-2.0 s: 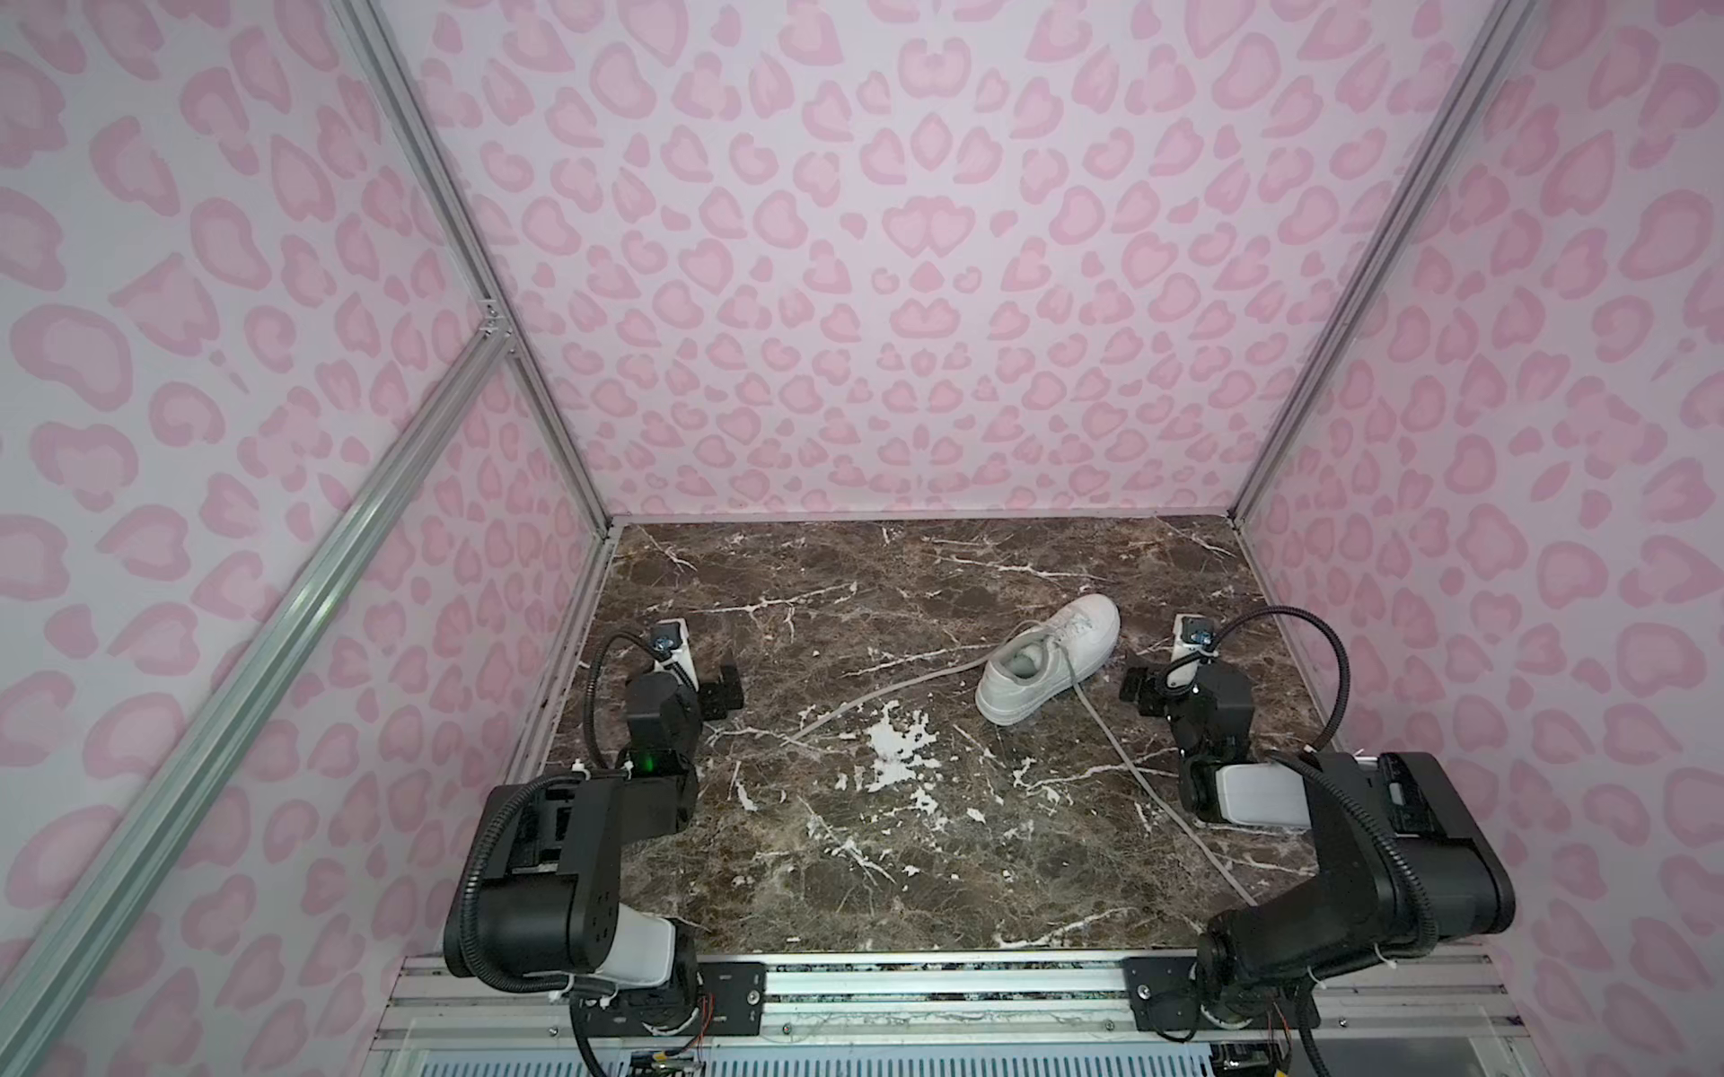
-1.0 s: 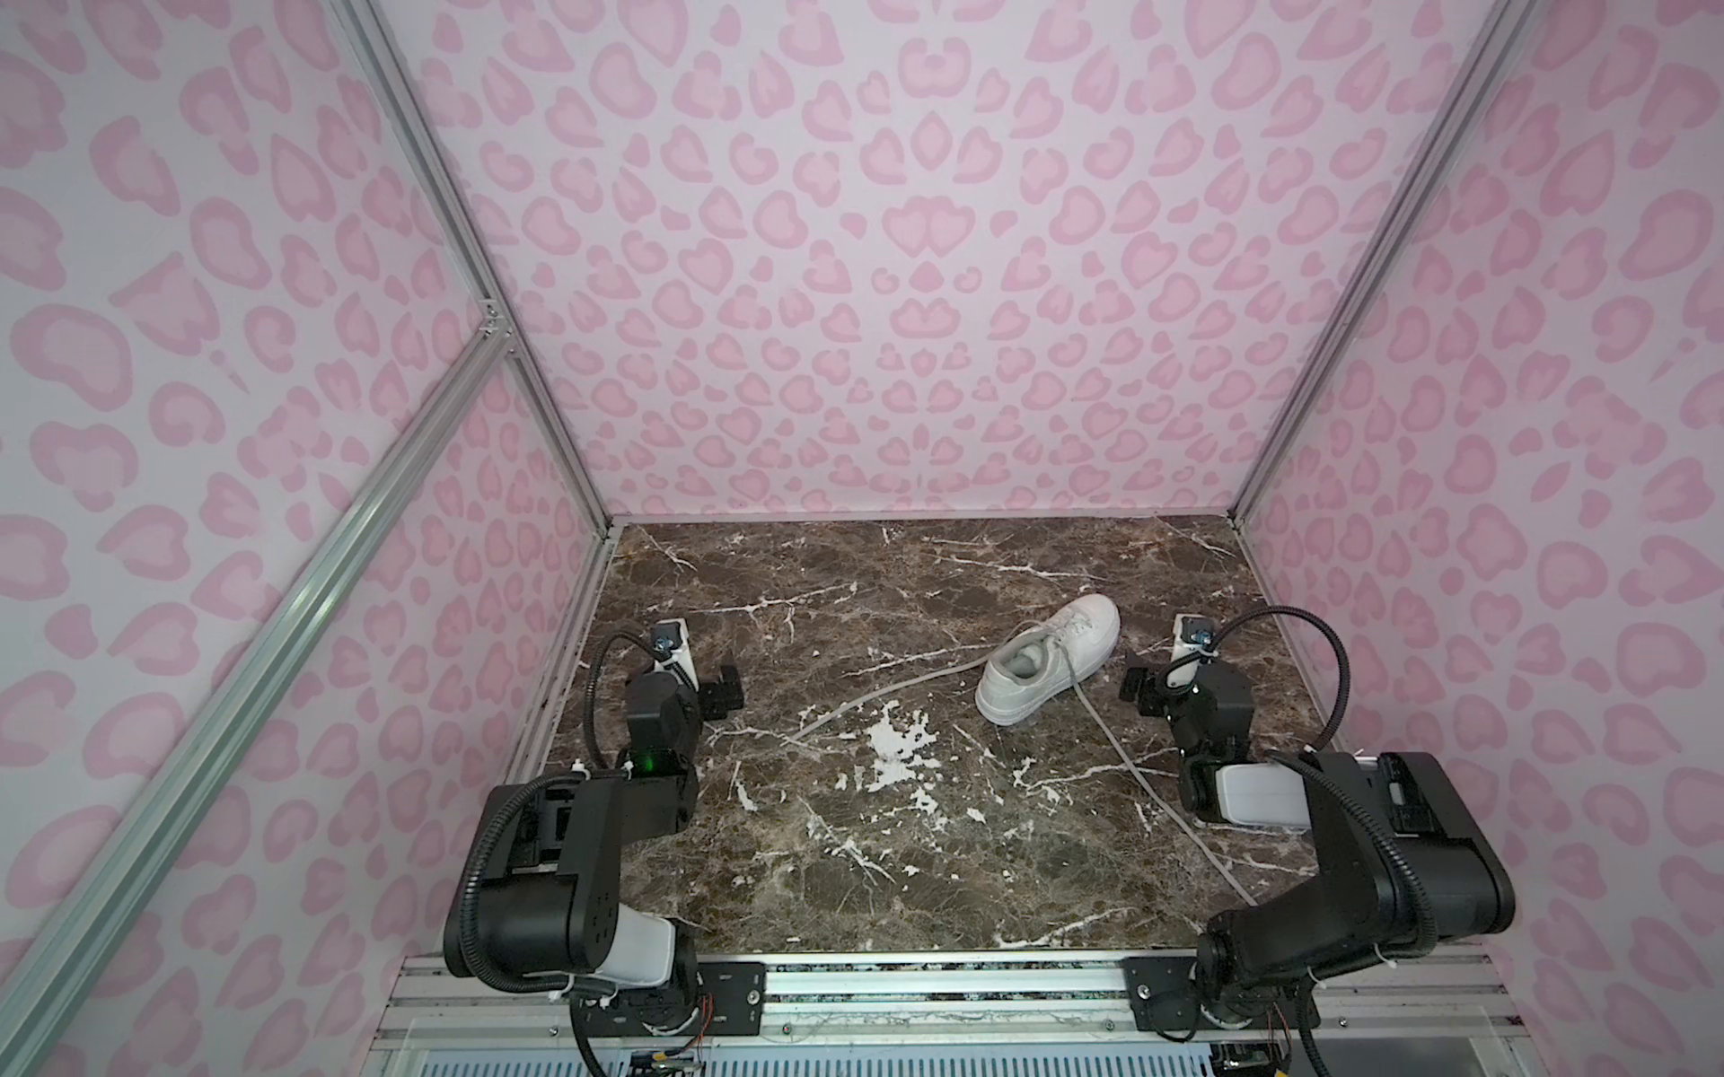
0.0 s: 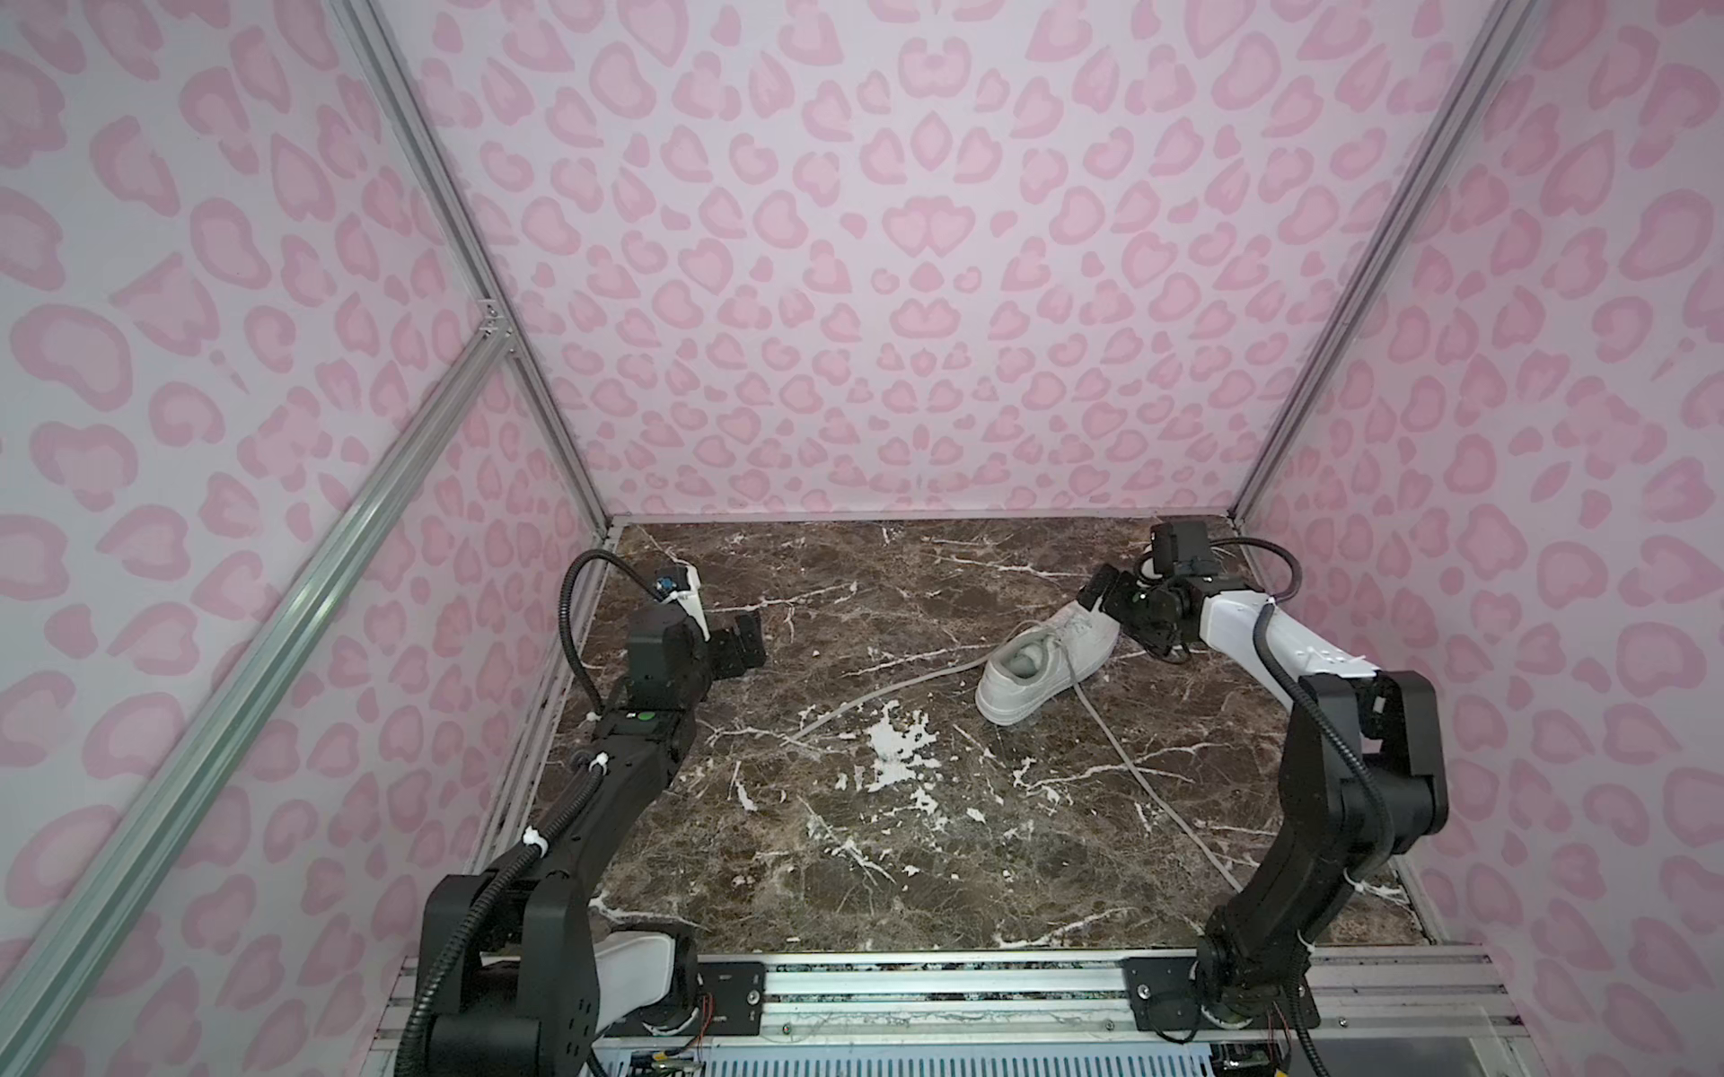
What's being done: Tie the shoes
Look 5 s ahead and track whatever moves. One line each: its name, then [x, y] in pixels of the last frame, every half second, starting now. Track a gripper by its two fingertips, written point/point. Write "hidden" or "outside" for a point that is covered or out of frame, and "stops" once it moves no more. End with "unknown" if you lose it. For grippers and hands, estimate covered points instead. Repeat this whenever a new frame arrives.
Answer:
white sneaker: [1048, 660] [1025, 665] [993, 671] [983, 679] [975, 687] [967, 697] stops
robot's left gripper: [694, 627]/[755, 615] [705, 639]/[765, 628] [707, 647]/[767, 634] [710, 654]/[770, 641] [722, 650]/[780, 637] [726, 655]/[784, 642] [731, 656]/[788, 643] [732, 659]/[790, 646] [735, 662]/[792, 649] [739, 669]/[796, 655] [762, 683]/[817, 672]
robot's right gripper: [1082, 596]/[1131, 629] [1049, 610]/[1095, 642] [963, 608]/[1005, 631] [973, 616]/[1018, 642] [981, 668]/[1024, 699] [997, 662]/[1036, 700] [1047, 723]/[1061, 732] [1012, 749]/[1025, 756] [986, 758]/[998, 764] [1055, 738]/[1076, 750] [1125, 783]/[1150, 802]

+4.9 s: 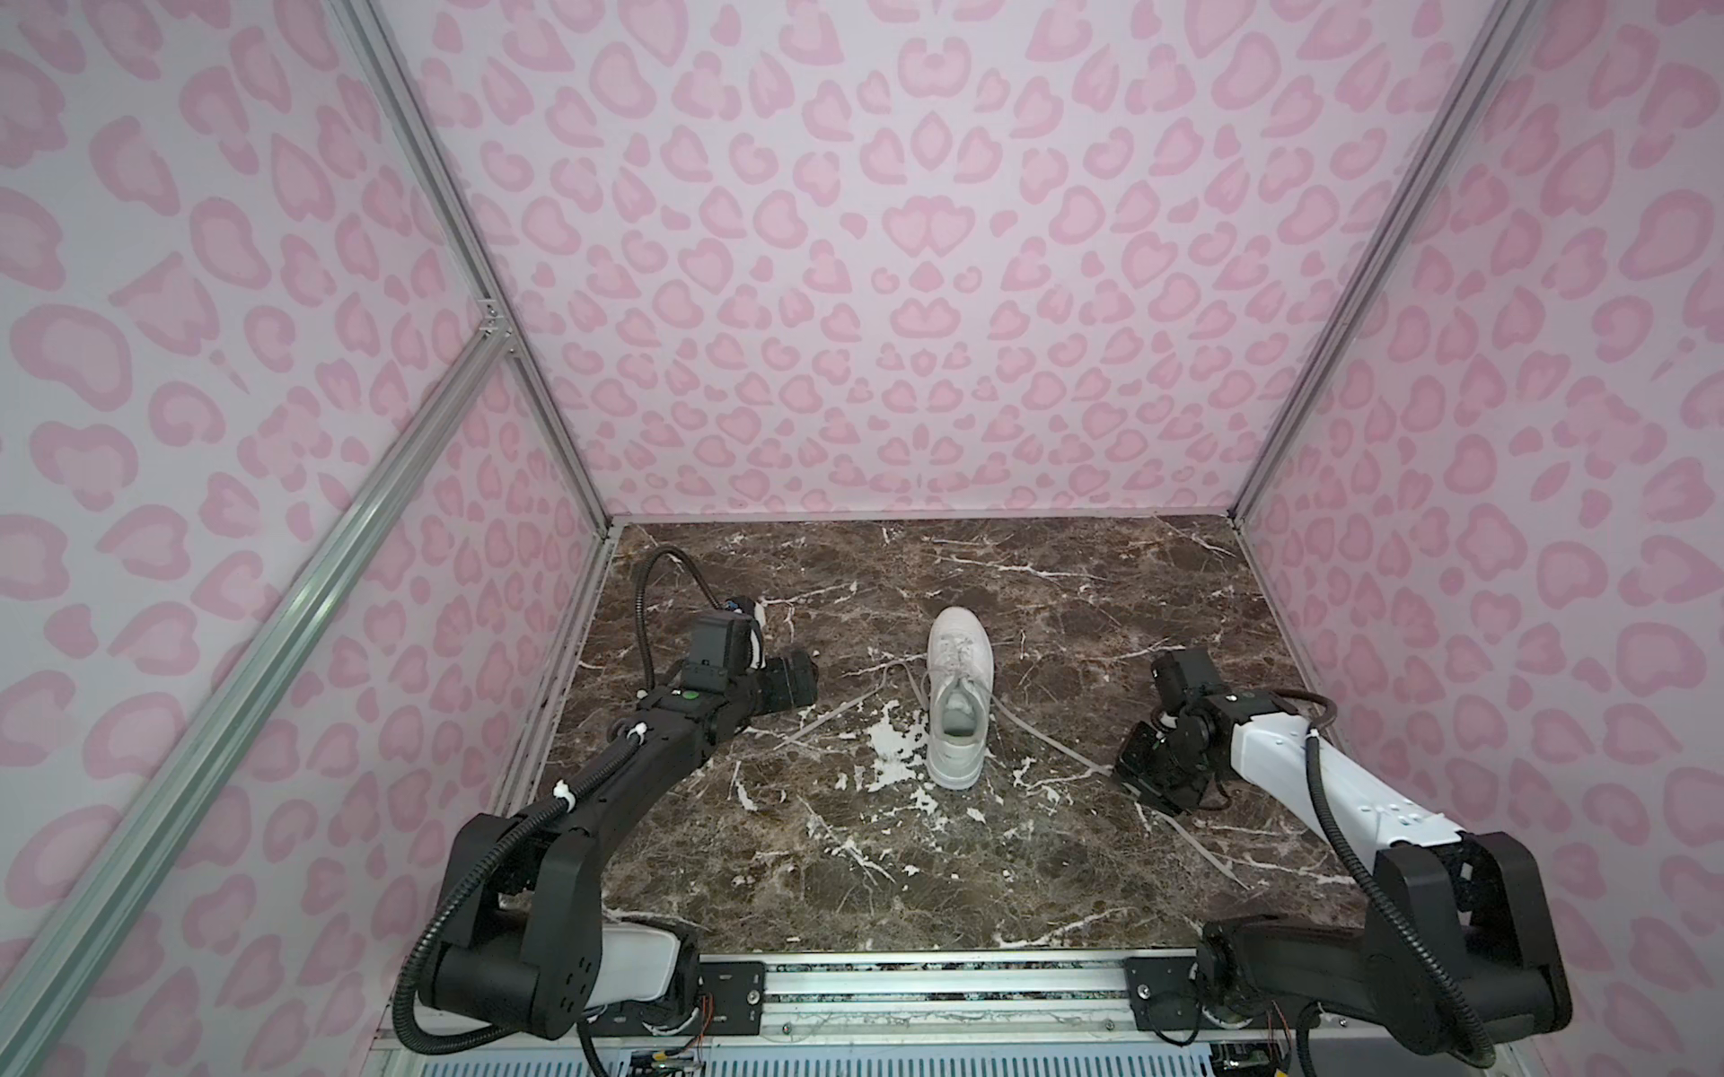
robot's left gripper: [758, 682]/[814, 670] [769, 686]/[823, 676] [769, 687]/[823, 677] [767, 688]/[821, 678] [757, 703]/[813, 693] [754, 722]/[807, 711] [779, 712]/[826, 710] [811, 707]/[843, 712] [833, 704]/[841, 706] [828, 701]/[828, 701] [822, 713]/[838, 716]
robot's right gripper: [1113, 779]/[1138, 798] [1139, 790]/[1162, 805] [1144, 802]/[1154, 809] [1096, 673]/[1096, 673] [896, 581]/[896, 581] [838, 623]/[843, 624] [863, 592]/[892, 595] [972, 584]/[1001, 590] [1005, 589]/[1033, 595] [1019, 599]/[1047, 606] [1032, 612]/[1060, 619]

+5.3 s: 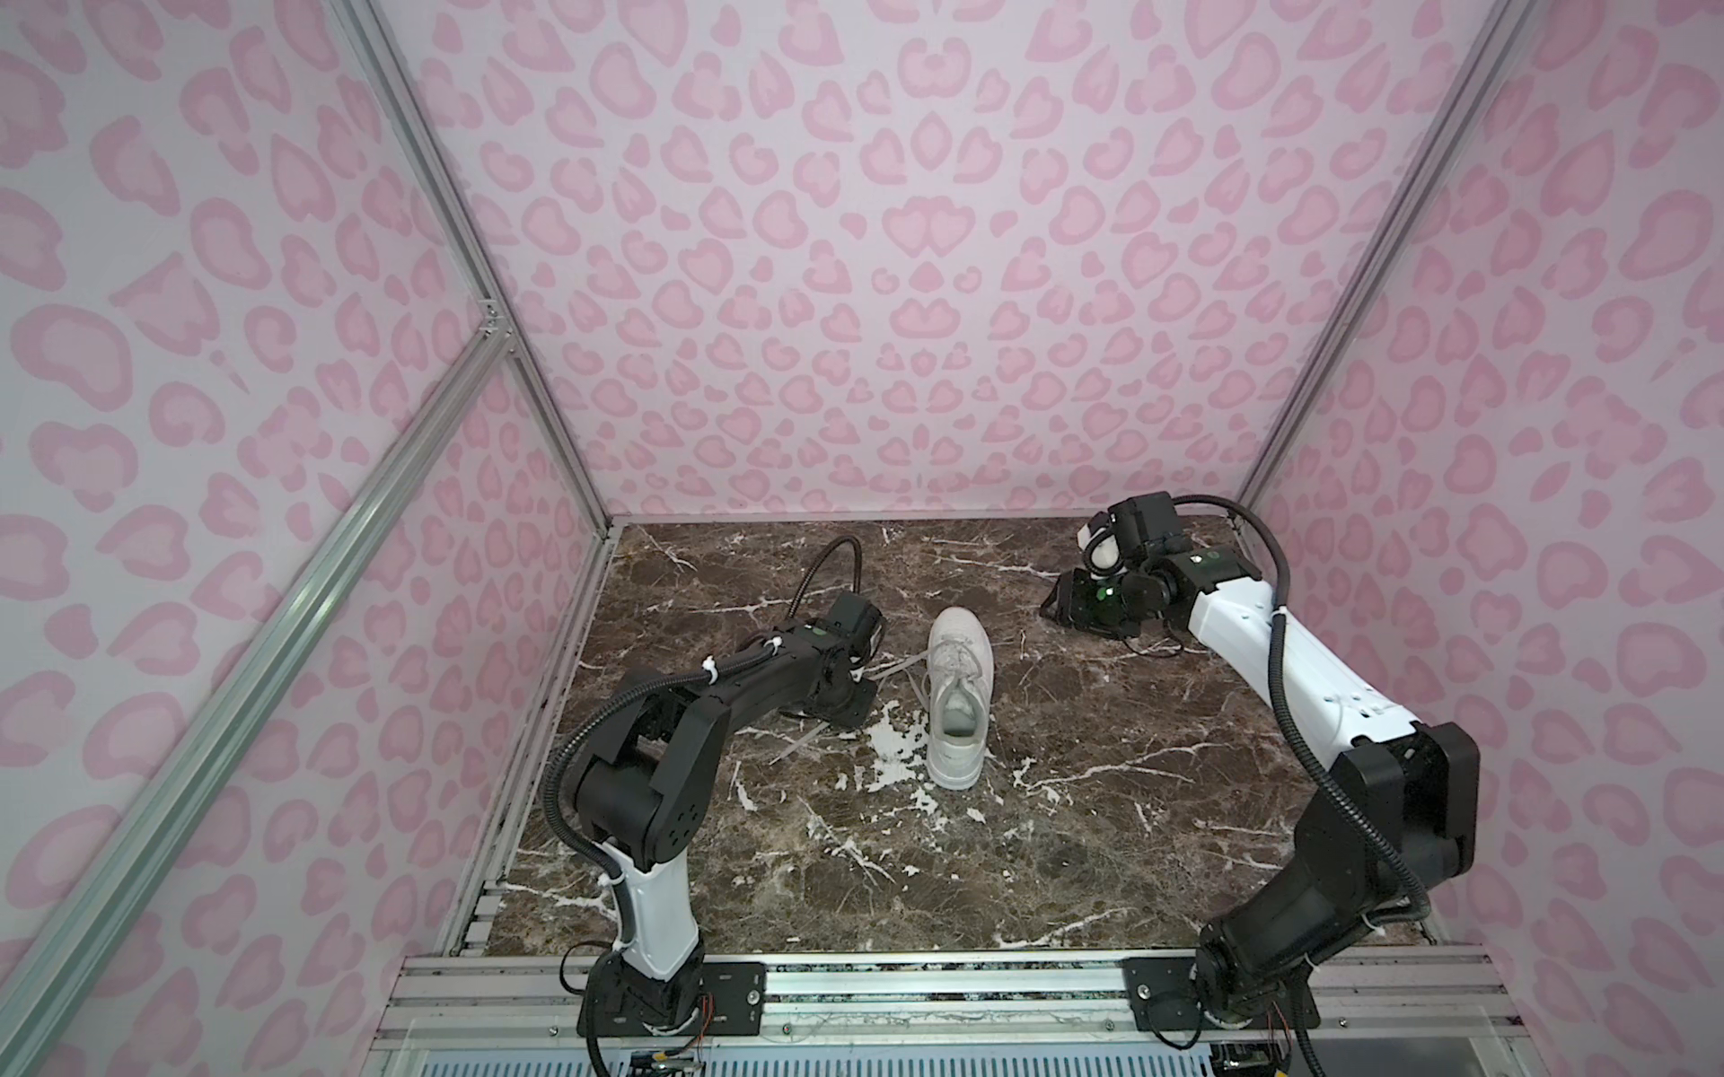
robot's left gripper: [836, 705]/[853, 712] [846, 699]/[859, 704] [858, 695]/[858, 695] [886, 639]/[886, 639] [1016, 552]/[1016, 552] [1084, 658]/[1086, 659] [1067, 658]/[1108, 667] [964, 570]/[1004, 574] [855, 623]/[896, 624] stops
robot's right gripper: [1042, 611]/[1070, 619] [1049, 613]/[1077, 621] [1059, 612]/[1087, 621] [1062, 626]/[1090, 634] [1092, 630]/[1120, 640] [1124, 647]/[1152, 659] [1125, 682]/[1155, 696] [1072, 736]/[1097, 744] [1049, 735]/[1069, 739] [1048, 740]/[1060, 743] [1050, 740]/[1050, 740]

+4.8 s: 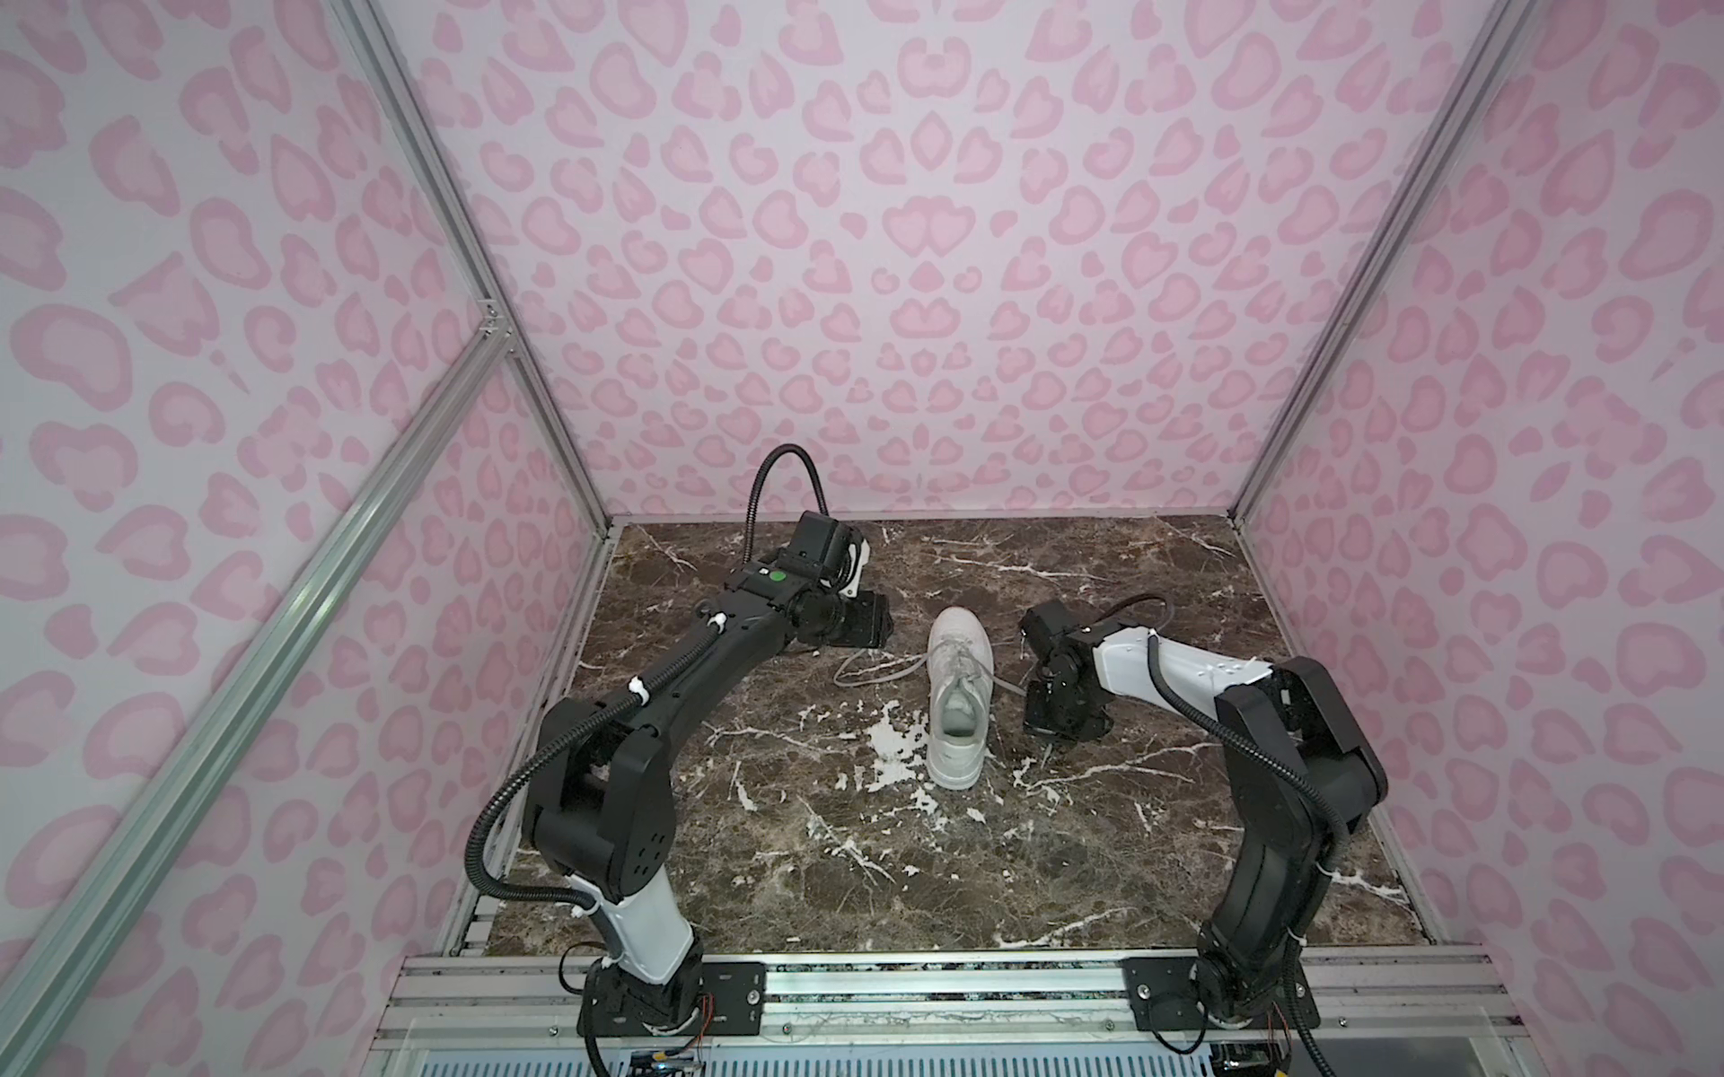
robot's left gripper: [853, 624]/[892, 625] [881, 636]/[918, 638] [893, 647]/[930, 650] [889, 658]/[925, 660] [894, 660]/[929, 661] [901, 662]/[933, 663] [921, 657]/[944, 657] [924, 661]/[944, 659] [933, 669]/[949, 668] stops
robot's right gripper: [1051, 744]/[1052, 744] [1029, 718]/[1029, 718] [988, 685]/[988, 685] [975, 678]/[975, 678] [964, 673]/[964, 673] [954, 663]/[954, 663] [950, 661]/[950, 661] [942, 652]/[942, 652] [953, 665]/[953, 665] [949, 661]/[949, 661] [958, 635]/[958, 635]

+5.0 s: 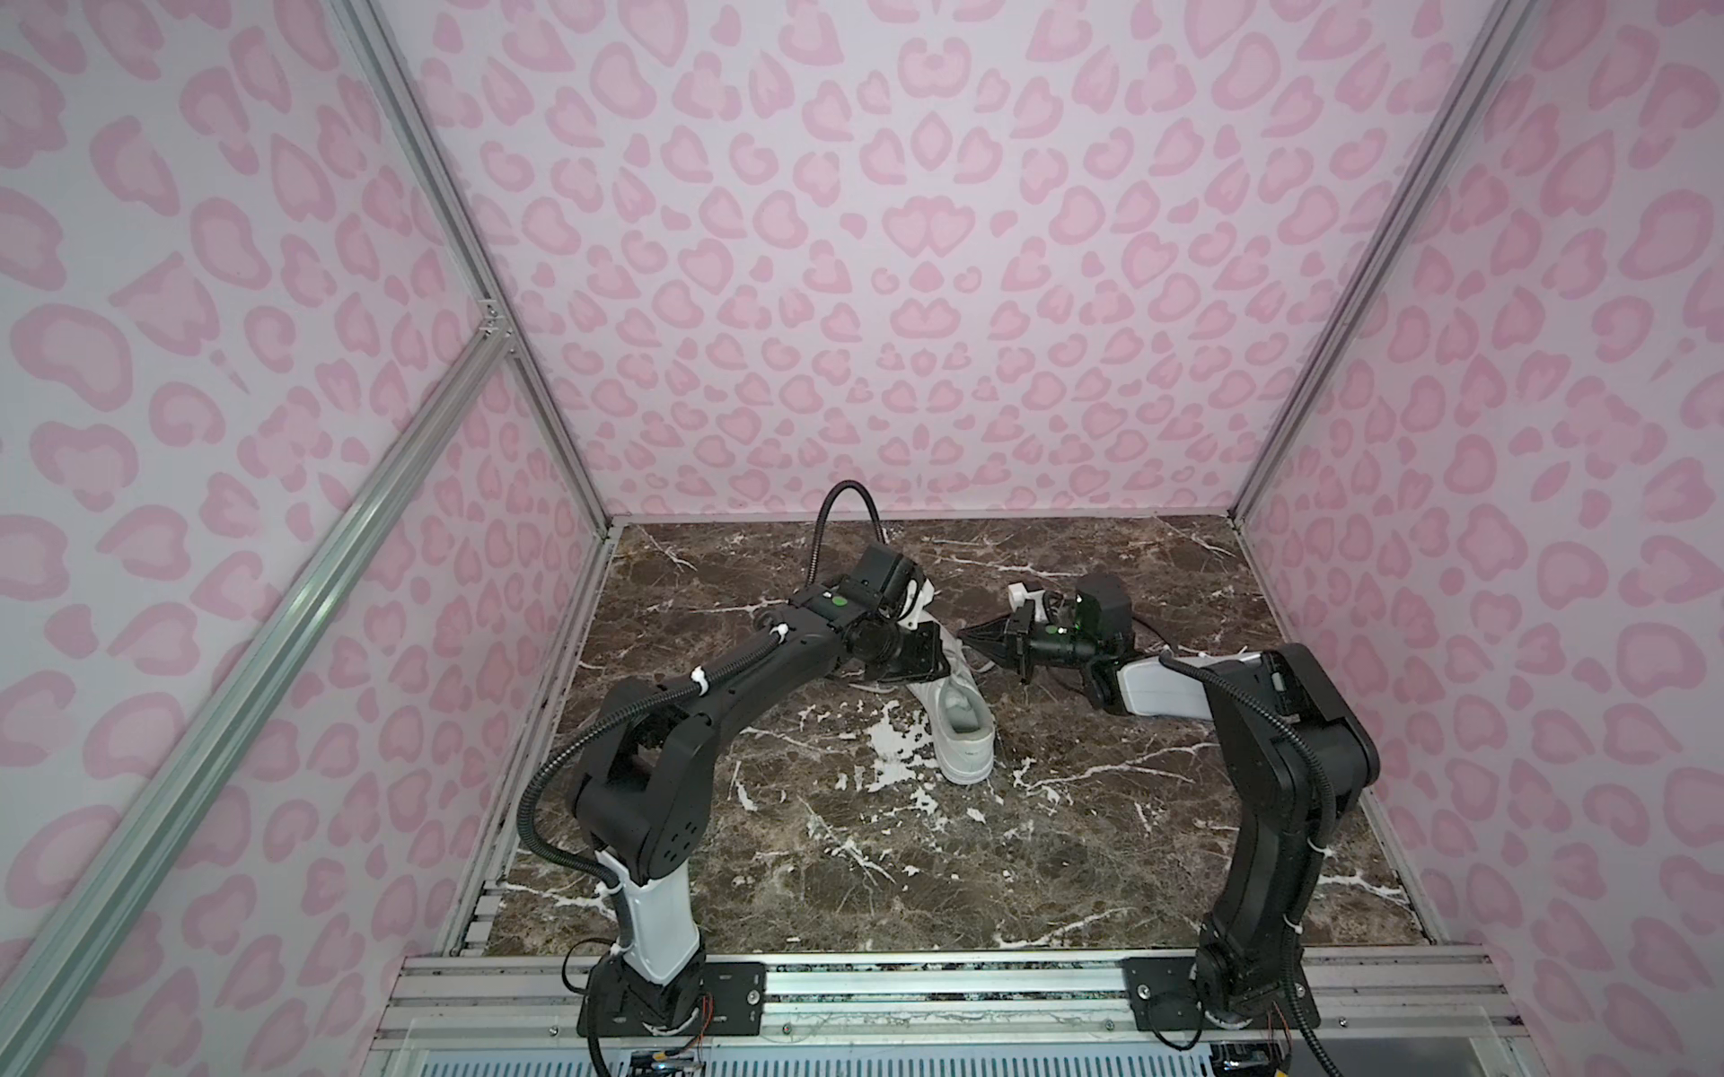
robot's left gripper: [940, 669]/[950, 668] [939, 667]/[949, 666] [937, 669]/[948, 668] [937, 670]/[947, 669] [937, 667]/[947, 666] [912, 670]/[923, 668] [888, 677]/[897, 674] [900, 660]/[908, 658] [890, 616]/[903, 612] [926, 648]/[940, 643] [932, 659]/[947, 653]
robot's right gripper: [958, 635]/[958, 635] [980, 632]/[980, 632] [1030, 695]/[1030, 695] [1039, 714]/[1054, 720] [1034, 716]/[1048, 722] [1038, 719]/[1038, 719] [1040, 701]/[1040, 701] [1028, 688]/[1028, 688] [1004, 668]/[1004, 668] [974, 646]/[974, 646] [964, 646]/[964, 646]

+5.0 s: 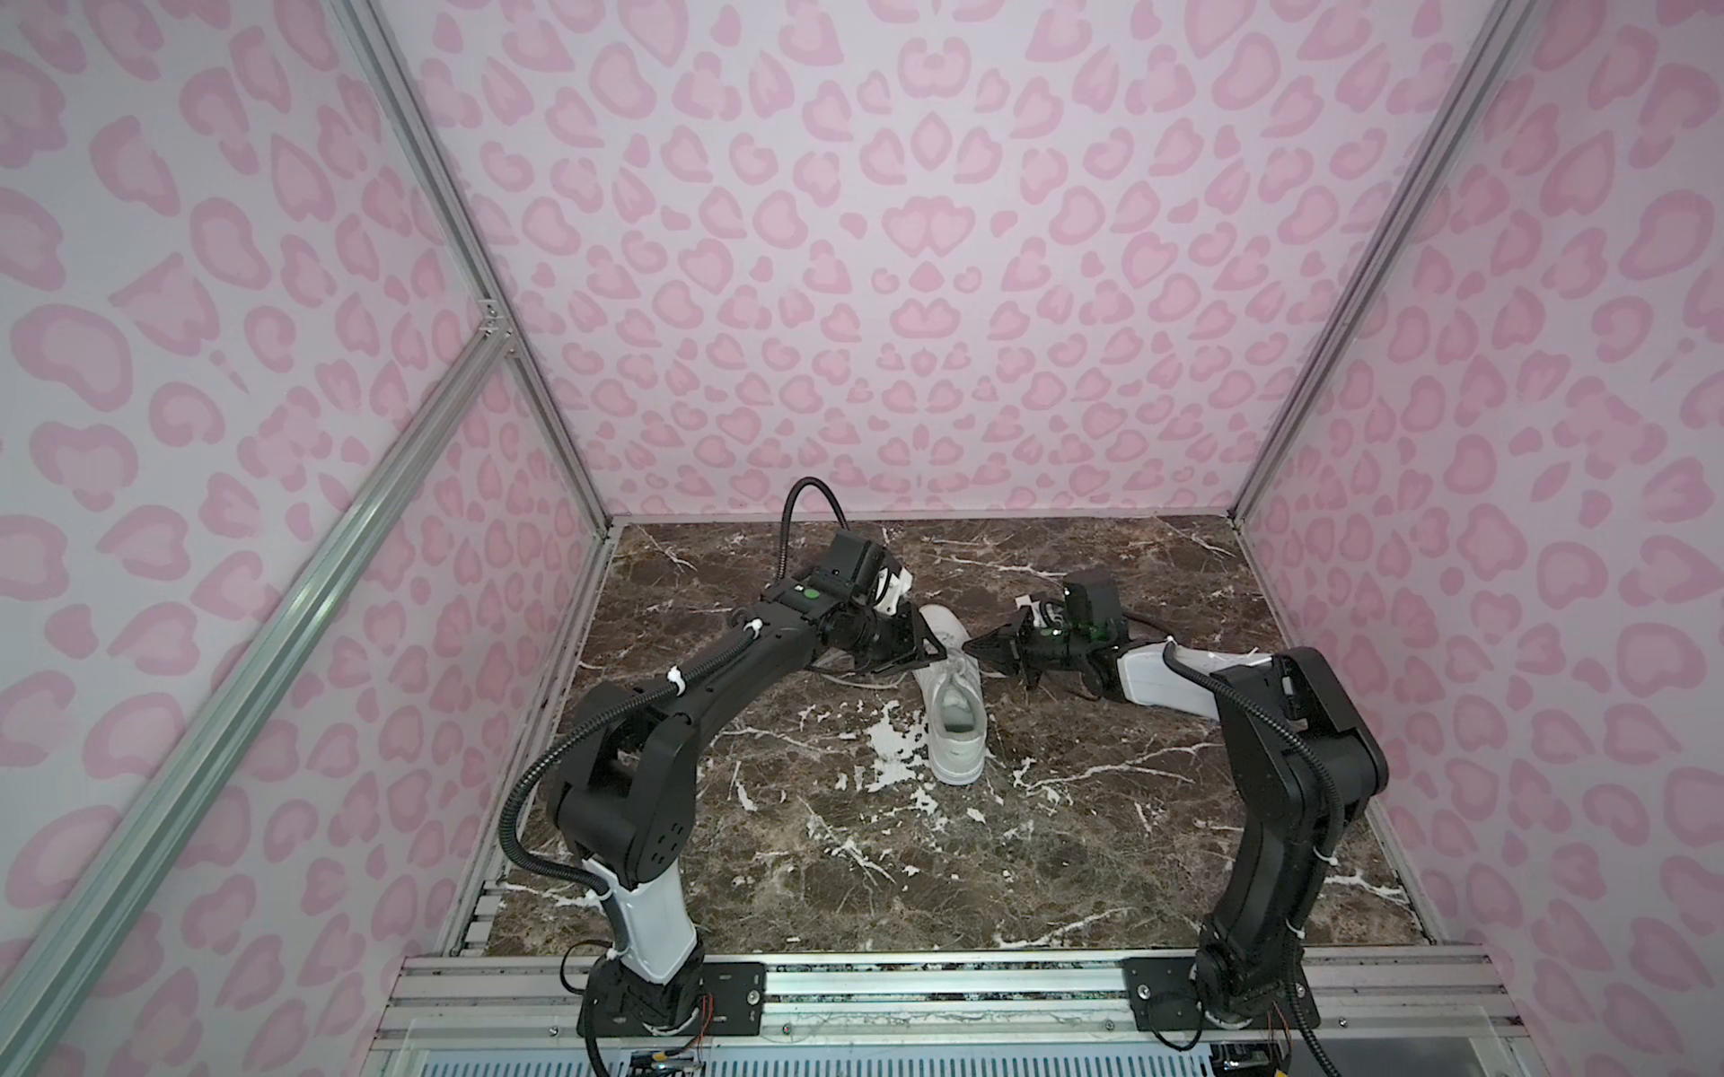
robot's left gripper: [932, 659]/[947, 653] [937, 662]/[951, 657] [940, 664]/[954, 659] [944, 666]/[959, 661] [947, 669]/[961, 664] [950, 666]/[965, 661] [956, 664]/[965, 661] [958, 661]/[960, 660] [952, 656]/[953, 655] [960, 628]/[960, 628] [975, 599]/[975, 599]
robot's right gripper: [964, 646]/[964, 646] [963, 653]/[963, 653] [957, 652]/[957, 652] [956, 651]/[956, 651] [957, 651]/[957, 651] [957, 650]/[957, 650] [957, 651]/[957, 651] [961, 649]/[961, 655] [986, 642]/[988, 655] [1006, 637]/[1018, 644] [979, 630]/[995, 623]

